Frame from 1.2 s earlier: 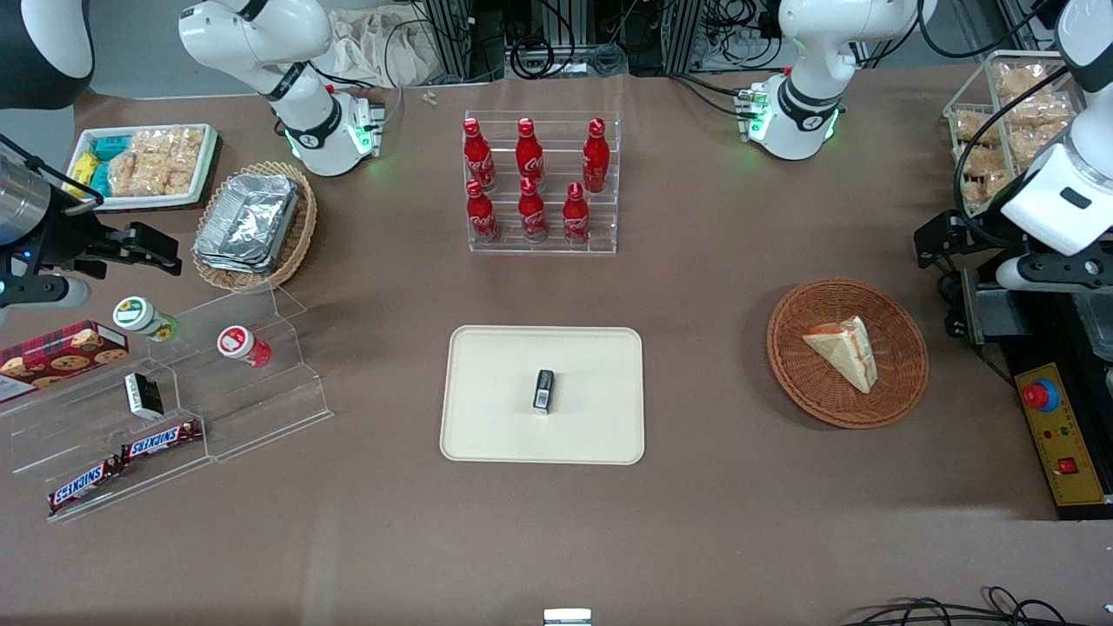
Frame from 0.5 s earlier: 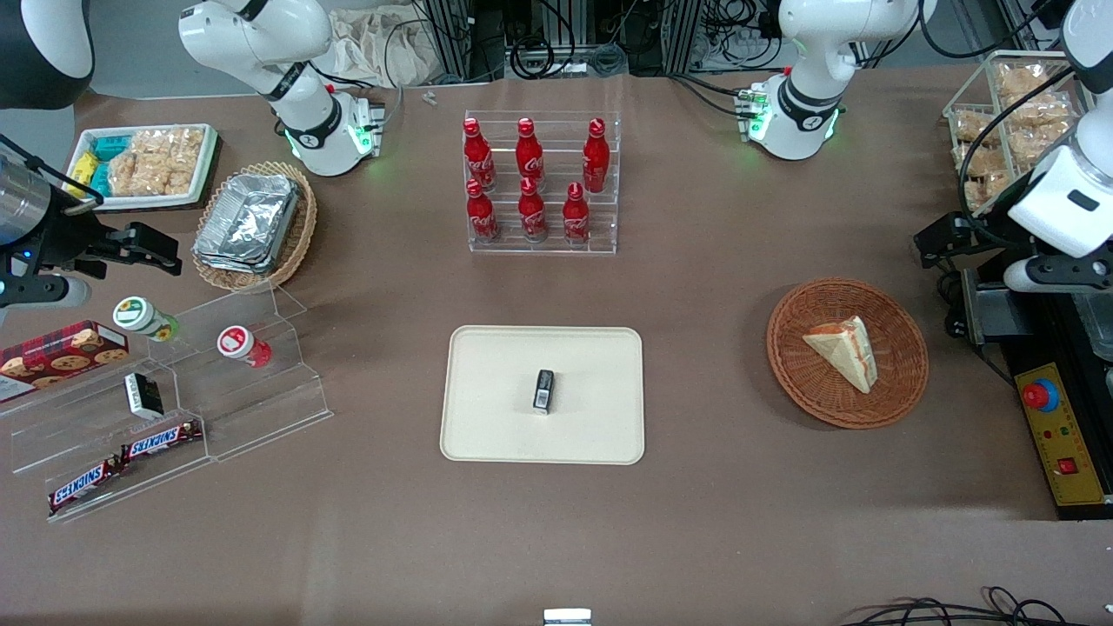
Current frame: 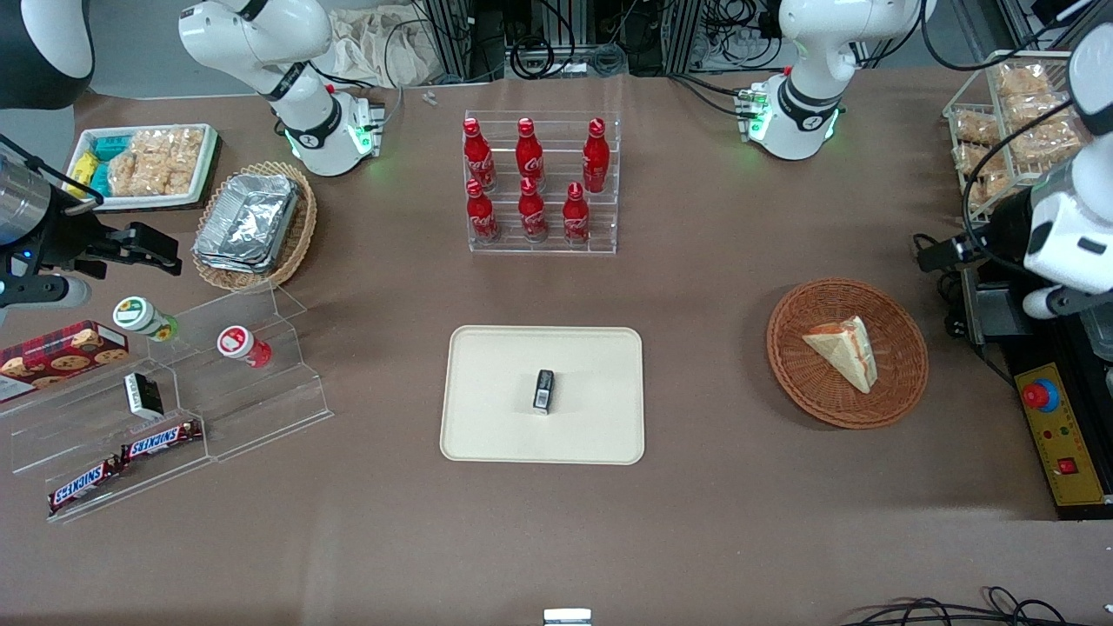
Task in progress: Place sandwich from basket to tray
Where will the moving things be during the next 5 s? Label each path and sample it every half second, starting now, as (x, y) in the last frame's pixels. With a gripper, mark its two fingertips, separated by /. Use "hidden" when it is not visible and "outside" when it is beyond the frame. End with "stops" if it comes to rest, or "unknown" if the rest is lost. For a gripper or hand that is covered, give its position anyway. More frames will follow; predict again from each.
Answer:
triangular wrapped sandwich: (845, 353) (845, 353) (845, 353) (848, 355) (837, 343) (800, 321) hidden hidden (621, 389) stops
gripper: (926, 275)/(988, 254) (880, 331)/(924, 303) (845, 346)/(881, 320) (833, 362)/(857, 343) (865, 343)/(880, 332) (797, 313)/(810, 310) (638, 345)/(650, 345) (615, 382)/(625, 382) (620, 390)/(663, 391) (735, 352)/(798, 353) (852, 271)/(927, 272)

